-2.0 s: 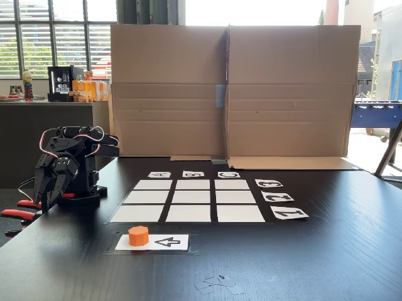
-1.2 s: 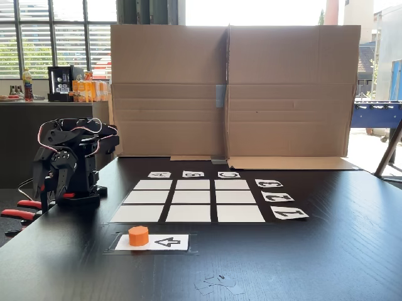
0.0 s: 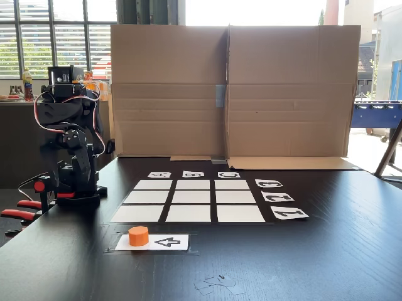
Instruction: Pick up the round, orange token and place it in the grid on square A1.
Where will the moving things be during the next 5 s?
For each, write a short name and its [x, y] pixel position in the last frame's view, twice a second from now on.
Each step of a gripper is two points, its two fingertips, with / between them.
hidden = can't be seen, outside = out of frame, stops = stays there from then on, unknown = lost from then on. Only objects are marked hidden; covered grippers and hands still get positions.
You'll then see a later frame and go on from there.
black robot gripper: [57, 187]/[86, 181] [76, 189]/[117, 179] [94, 206]/[136, 196] [99, 226]/[144, 217] [113, 236]/[156, 222] [125, 236]/[166, 222] [125, 239]/[165, 223] [126, 241]/[165, 225] [126, 244]/[161, 232] [126, 244]/[152, 237] [125, 241]/[148, 235]

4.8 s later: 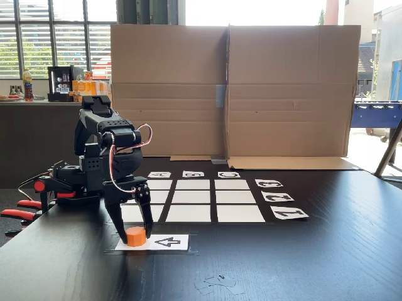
orange token: [136, 236] [134, 229] [119, 190] [114, 170] [119, 177] [124, 194] [134, 203] [135, 208] stops
black robot gripper: [126, 245]/[148, 238] [123, 236]/[146, 230] [108, 196]/[132, 192] [103, 176]/[126, 172] [109, 182]/[129, 179] [116, 201]/[133, 196] [126, 210]/[143, 203] [128, 214]/[144, 208] [128, 214]/[147, 208] [129, 207]/[155, 197] [113, 179]/[147, 171]

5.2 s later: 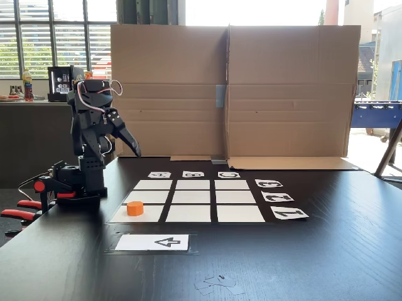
black robot gripper: [102, 162]/[139, 157] [62, 139]/[90, 136] [60, 164]/[82, 164] [56, 184]/[75, 184] [51, 195]/[67, 195] [46, 203]/[59, 202] [43, 209]/[49, 208] stops

